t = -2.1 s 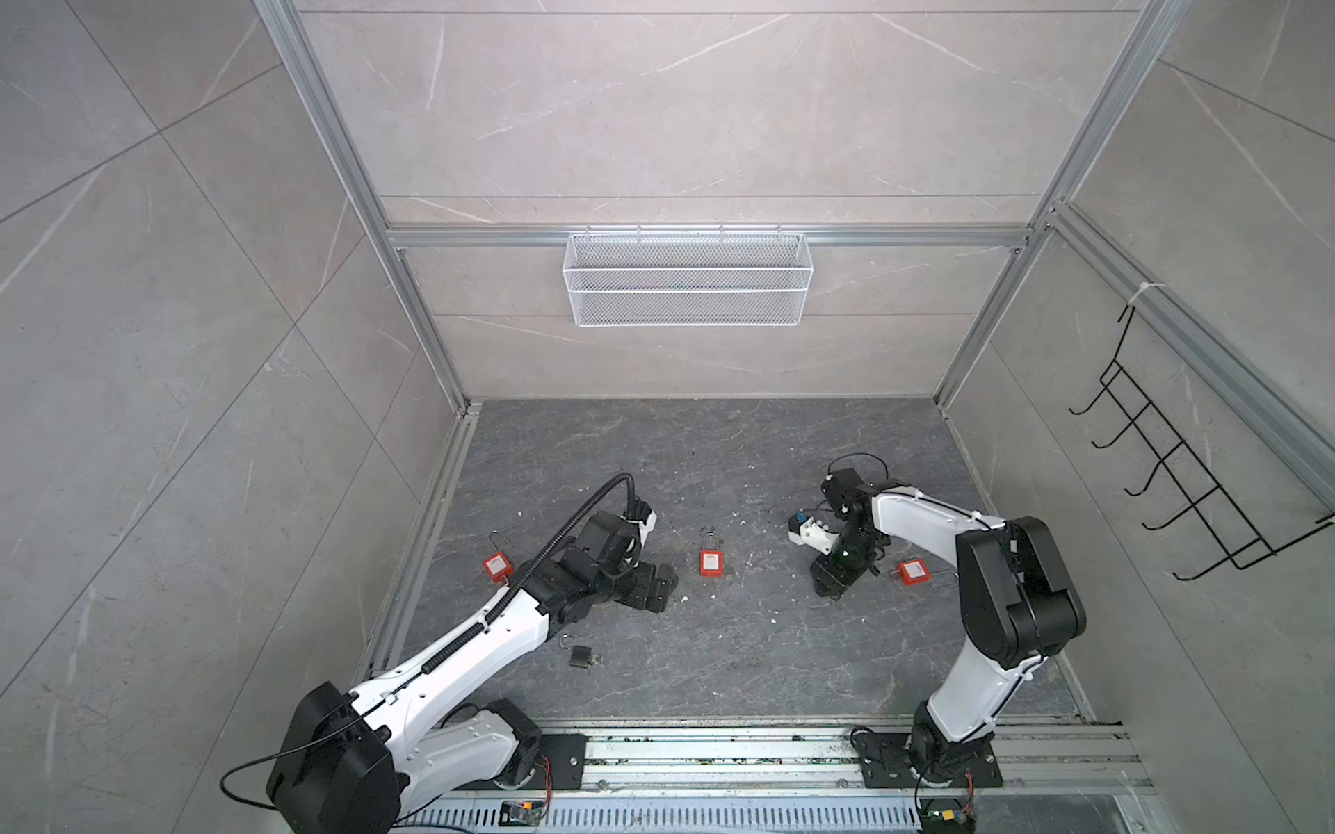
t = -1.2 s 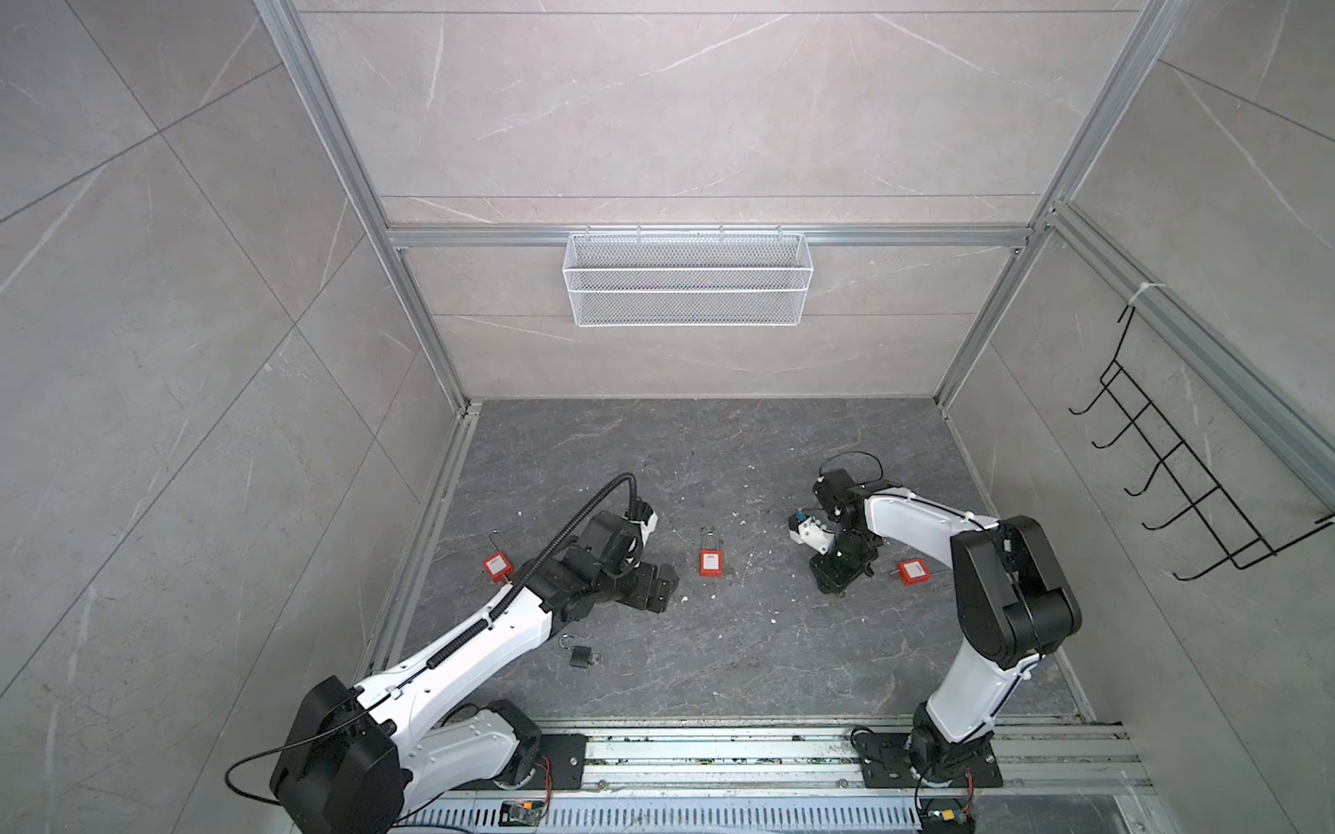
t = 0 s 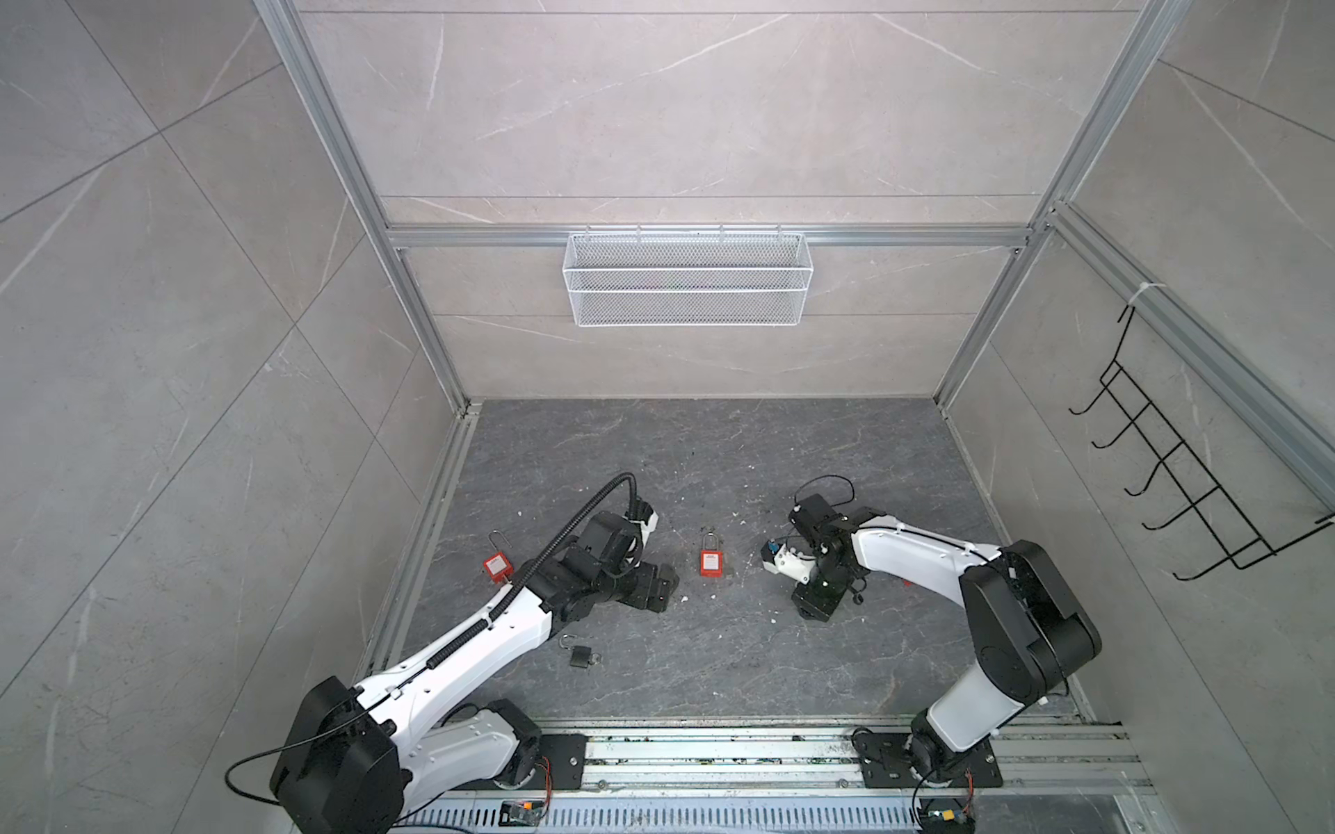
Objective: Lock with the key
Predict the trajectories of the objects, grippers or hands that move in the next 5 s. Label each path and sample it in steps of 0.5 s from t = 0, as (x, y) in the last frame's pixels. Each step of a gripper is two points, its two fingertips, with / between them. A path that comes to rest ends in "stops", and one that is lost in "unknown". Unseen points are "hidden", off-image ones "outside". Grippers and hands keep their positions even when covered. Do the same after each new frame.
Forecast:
small black padlock: hidden hidden (678, 592) (698, 582) (726, 583) (738, 586) hidden hidden hidden hidden (751, 607)
robot's left gripper: (631, 568)/(677, 582) (637, 566)/(681, 583) (658, 546)/(687, 582) (710, 575)/(711, 616) (742, 582)/(737, 611) (749, 587)/(744, 605) (750, 602)/(749, 604) (747, 600)/(747, 603) (732, 602)/(732, 604) (724, 605)/(725, 607) (735, 606)/(736, 608)
robot's right gripper: (805, 617)/(815, 599) (808, 614)/(815, 601) (791, 605)/(794, 590) (778, 608)/(778, 594) (769, 622)/(768, 607) (764, 624)/(764, 611) (764, 628)/(764, 614) (763, 613)/(762, 585) (779, 595)/(783, 567) (774, 600)/(776, 573) (766, 620)/(766, 594)

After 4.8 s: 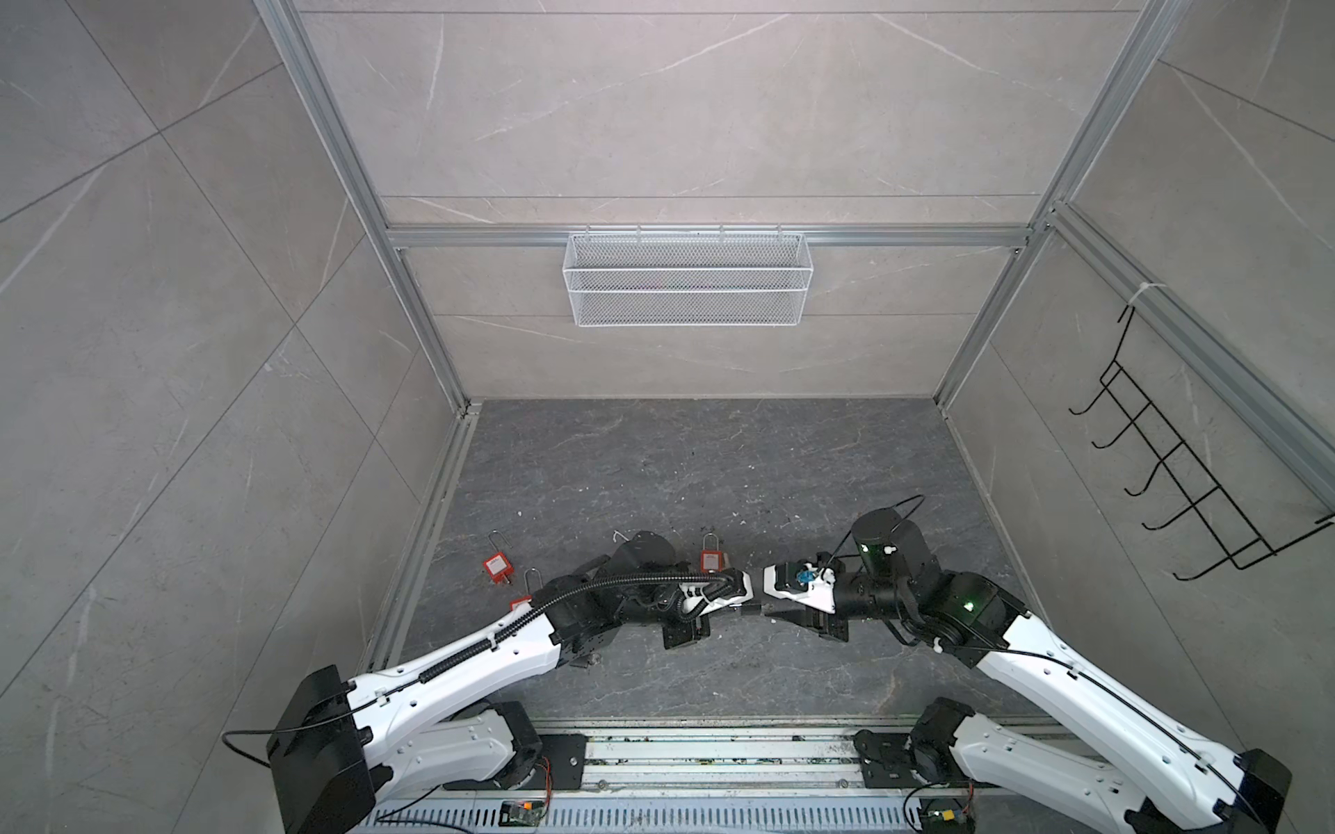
small black padlock: (749, 607) (753, 607) (751, 609) (738, 615) (724, 622) stops
robot's right gripper: (767, 613)/(767, 585) (765, 622)/(766, 598) (759, 623)/(759, 611) (758, 627)/(758, 619) (751, 625)/(751, 617) (748, 629)/(747, 621) (746, 633)/(745, 625) (744, 630)/(743, 622) (741, 631)/(741, 623) (734, 635)/(734, 628) (751, 623)/(752, 597)

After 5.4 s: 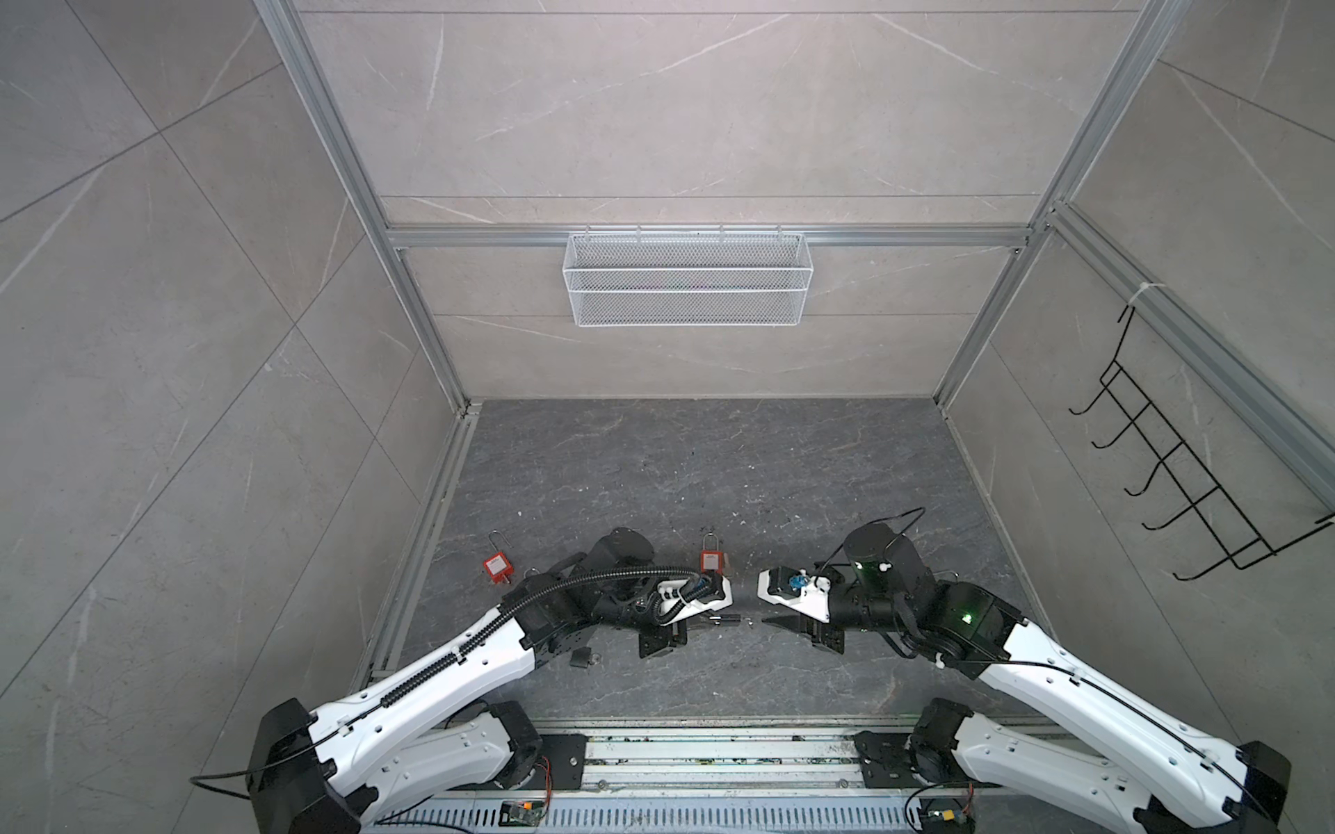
small black padlock: (724, 619) (726, 617) (728, 617) (721, 616) (701, 612) (696, 618) (701, 624) stops
robot's left gripper: (712, 620)/(712, 623) (713, 619)/(714, 621) (714, 619)/(714, 622) (710, 618)/(710, 621) (684, 612)/(684, 615) (680, 614)/(680, 616) (693, 622)/(693, 624) (699, 625)/(699, 627) (702, 606)/(703, 621) (700, 578)/(703, 595) (655, 556)/(666, 569)
robot's right gripper: (764, 620)/(766, 596) (755, 628)/(755, 614) (751, 625)/(751, 616) (750, 621)/(750, 620) (773, 606)/(773, 605) (800, 584)/(800, 583) (812, 586)/(812, 586) (818, 588)/(818, 588) (814, 588)/(814, 588) (805, 590)/(805, 590) (774, 590)/(774, 589)

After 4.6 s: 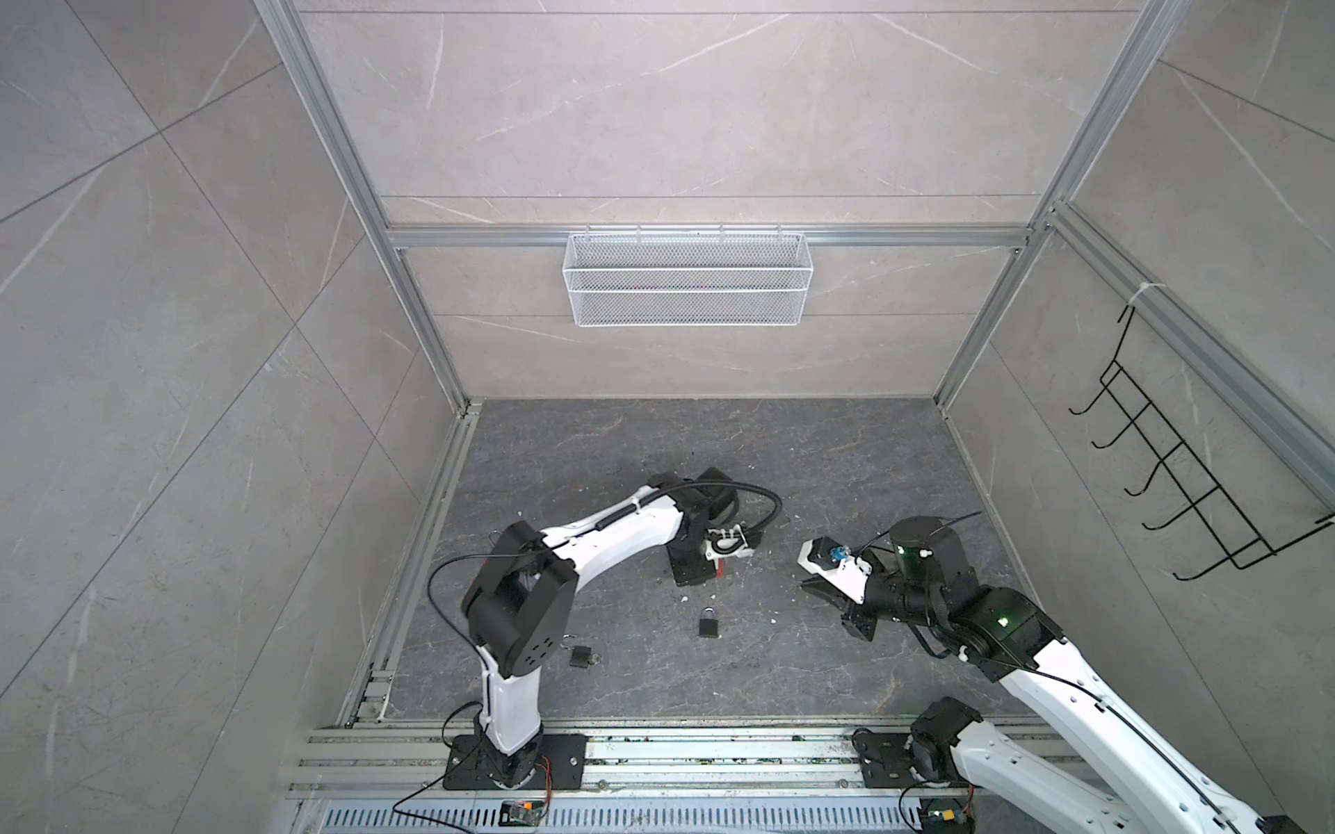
robot's left gripper: (694, 567)/(698, 584) (643, 553)/(655, 564) (635, 563)/(649, 572) (634, 568)/(648, 577) (632, 571)/(646, 577) (631, 572)/(646, 578) (630, 573)/(645, 579) (629, 576)/(645, 582) stops
robot's right gripper: (803, 586)/(804, 586) (762, 590)/(762, 590) (741, 622)/(741, 622) (736, 621)/(736, 621) (732, 633)/(742, 628) (731, 620)/(746, 613) (729, 604)/(743, 596) (732, 613)/(742, 608) (729, 621)/(738, 618) (736, 621)/(751, 616) (737, 610)/(759, 602)

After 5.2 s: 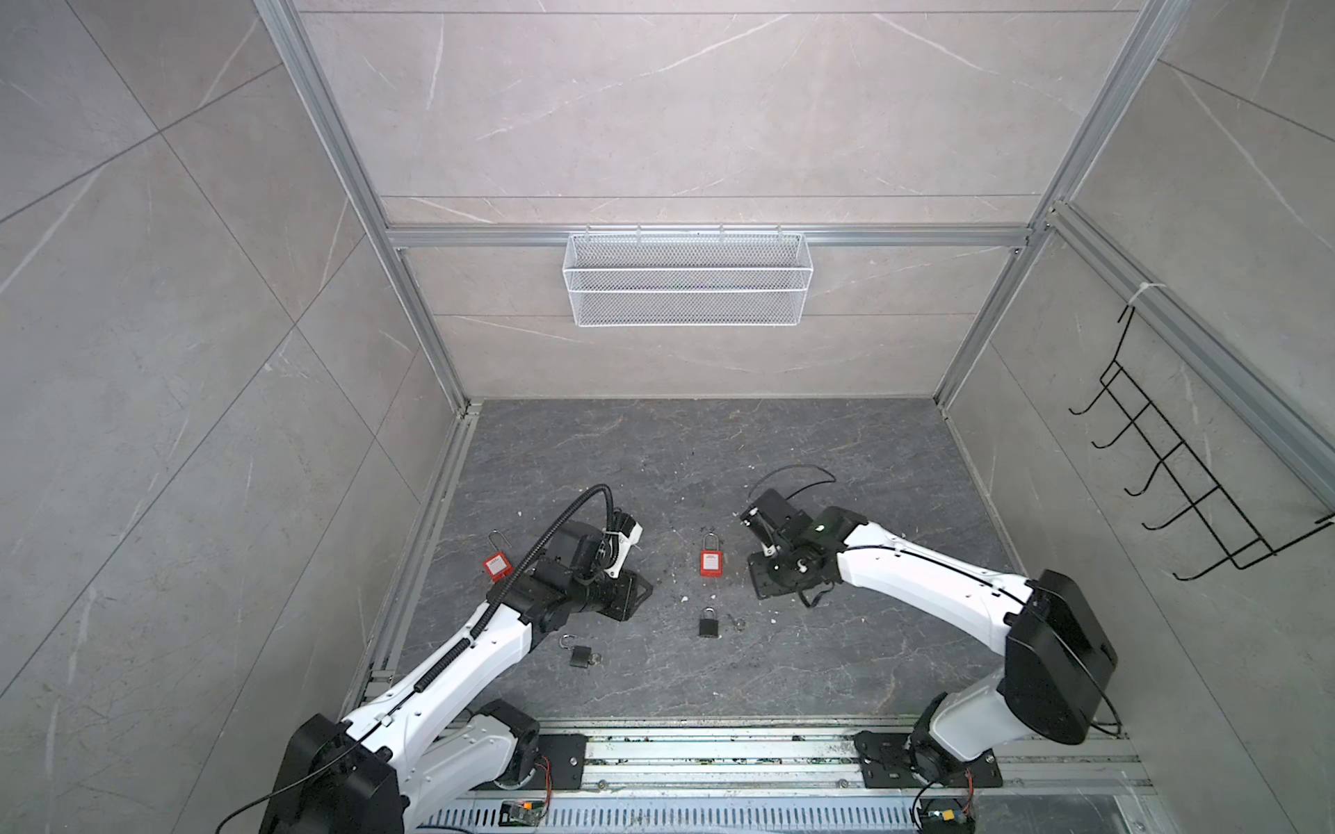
red padlock: hidden hidden (914, 569) (912, 569) (910, 571) (885, 575) (861, 578) (841, 587) (824, 600) hidden hidden
robot's left gripper: (635, 585)/(650, 590) (641, 553)/(659, 558) (620, 510)/(669, 523) (617, 502)/(666, 517) (622, 502)/(667, 514) (626, 506)/(666, 516) (625, 514)/(663, 524) (619, 527)/(657, 537) (619, 537)/(657, 545) stops
robot's right gripper: (756, 583)/(780, 578) (845, 552)/(895, 565) (900, 557)/(941, 589) (894, 556)/(927, 586) (900, 563)/(926, 588) (904, 567)/(925, 584) (865, 570)/(885, 578) (811, 592)/(831, 592) (806, 603)/(838, 600) (806, 609)/(834, 608) (806, 611)/(828, 610)

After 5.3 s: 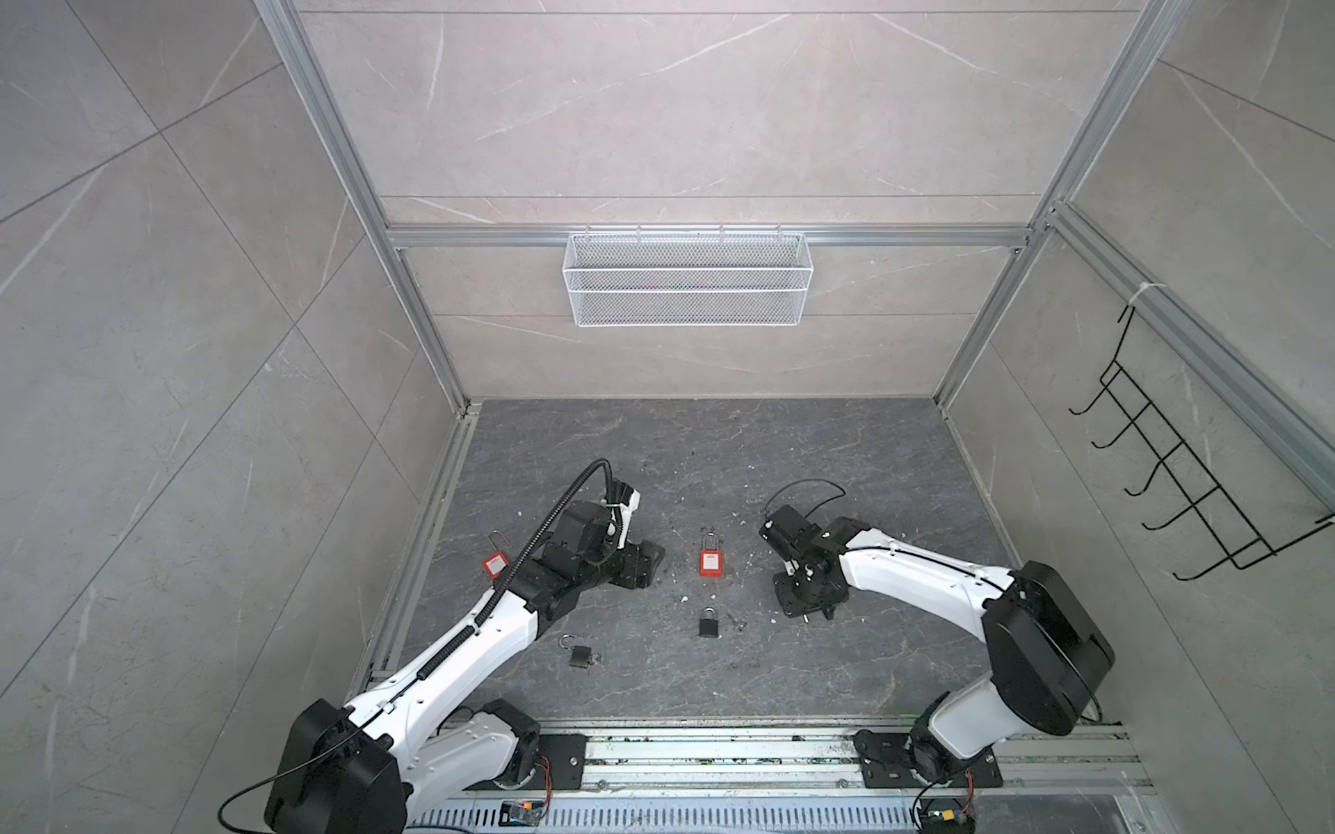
red padlock: hidden (759, 565) (747, 588) (738, 598) (742, 598) (745, 598) (749, 598) (746, 602) (747, 610) stops
small silver key: (667, 575) (686, 563) (701, 580) (711, 584) (718, 589) (724, 594) (730, 598) (731, 605) (728, 612) stops
robot's left gripper: (628, 544)/(663, 553) (656, 533)/(682, 561) (685, 544)/(698, 578) (699, 561)/(704, 582) (708, 577)/(708, 581) (714, 581)/(714, 583) (726, 593)/(726, 596) (731, 601)/(731, 603) (730, 599)/(730, 610) (717, 604)/(718, 618) (719, 613)/(719, 615)
robot's right gripper: (790, 606)/(810, 600) (761, 581)/(775, 563) (754, 604)/(760, 579) (748, 611)/(752, 585) (749, 611)/(752, 584) (751, 608)/(755, 568) (768, 617)/(773, 578) (766, 624)/(767, 606) (763, 626)/(764, 612) (758, 638)/(758, 624) (760, 644)/(760, 618)

